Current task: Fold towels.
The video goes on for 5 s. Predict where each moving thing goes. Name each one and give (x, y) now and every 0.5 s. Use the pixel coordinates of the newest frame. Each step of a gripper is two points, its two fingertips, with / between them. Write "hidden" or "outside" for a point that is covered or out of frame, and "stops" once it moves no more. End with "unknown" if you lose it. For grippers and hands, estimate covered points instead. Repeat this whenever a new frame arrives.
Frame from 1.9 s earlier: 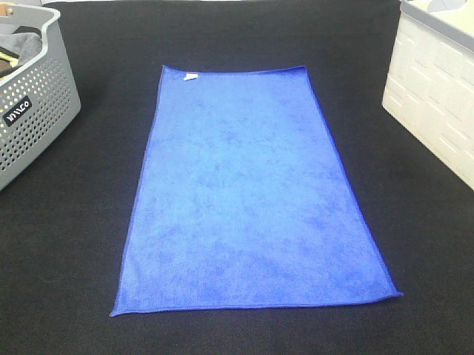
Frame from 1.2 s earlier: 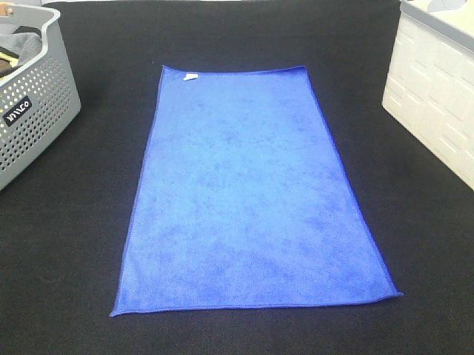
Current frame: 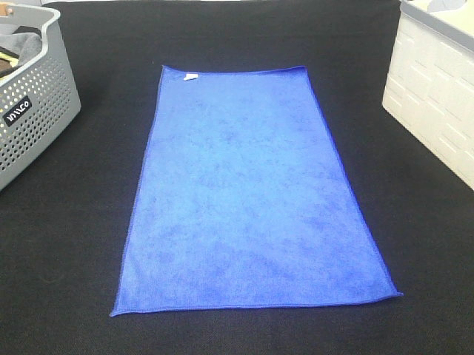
blue towel: (247, 200) (247, 200) (247, 200) (247, 200) (247, 200) (247, 200) (247, 200) (247, 200) (247, 200) (248, 200) (245, 213)
left gripper: outside outside outside outside outside (66, 197)/(19, 227) (117, 230)/(78, 257) (140, 236)/(106, 262) (161, 242)/(138, 259) (155, 256)/(151, 260) (135, 278)/(131, 282)
right gripper: outside outside outside outside outside (427, 227)/(469, 251) (372, 240)/(422, 259) (354, 258)/(396, 277) (345, 259)/(375, 273) (352, 263)/(358, 268) (362, 282)/(368, 287)

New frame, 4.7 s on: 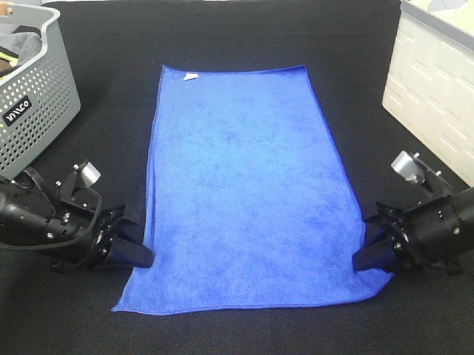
blue towel: (248, 200) (243, 224) (236, 225) (234, 185) (239, 154) (236, 133) (232, 131) (230, 133) stops
left gripper: (153, 258)/(150, 263) (120, 295)/(115, 299) (103, 294)/(99, 298) (117, 215)/(113, 219) (145, 129)/(142, 132) (151, 90)/(148, 93) (153, 82)/(149, 85) (161, 80)/(146, 86) (167, 89)/(127, 95) (162, 115)/(97, 116) (157, 145)/(112, 154)
right gripper: (353, 262)/(358, 266) (370, 300)/(376, 305) (378, 293)/(383, 298) (363, 196)/(368, 200) (348, 107)/(351, 111) (336, 74)/(340, 78) (318, 79)/(322, 83) (301, 87)/(319, 93) (293, 93)/(330, 104) (292, 103)/(333, 118) (303, 128)/(343, 141)

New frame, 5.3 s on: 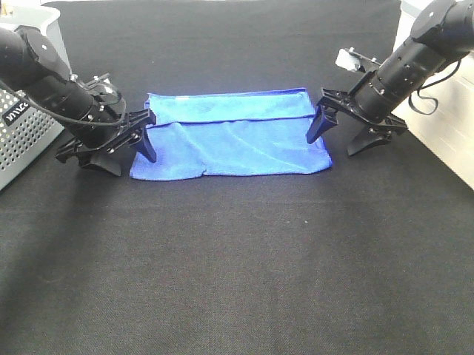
blue towel: (230, 135) (228, 140) (226, 145) (220, 185) (219, 178) (217, 169) (216, 162) (216, 163) (217, 163) (196, 159) (161, 154)
left gripper: (154, 161)/(120, 174) (147, 174)/(126, 183) (138, 190)/(133, 192) (98, 223)/(92, 226) (103, 200)/(97, 203) (111, 173)/(106, 175) (120, 153)/(107, 156) (134, 151)/(89, 158) (143, 160)/(107, 166) (124, 150)/(103, 154) (87, 127)/(80, 127)
right gripper: (309, 142)/(349, 154) (308, 156)/(332, 163) (310, 169)/(314, 171) (328, 215)/(334, 217) (322, 195)/(327, 196) (314, 170)/(319, 171) (306, 149)/(319, 153) (299, 140)/(343, 154) (299, 139)/(349, 153) stops

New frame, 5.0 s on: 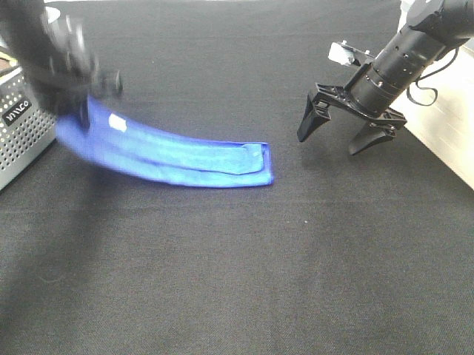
blue towel: (161, 154) (214, 156) (223, 158) (230, 161) stops
left gripper: (87, 127)/(80, 127) (217, 119)/(208, 120) (213, 103)/(188, 110) (205, 85)/(162, 97) (191, 82)/(144, 95) (177, 82)/(130, 94) (142, 52)/(86, 57) (104, 21)/(39, 17) outside outside outside
right gripper: (300, 141)/(351, 154) (300, 141)/(351, 154) (284, 122)/(328, 146) (267, 103)/(303, 137) (236, 114)/(268, 153) (205, 129)/(233, 170) (244, 109)/(285, 137) (305, 104)/(364, 114) (366, 118)/(437, 117) outside outside

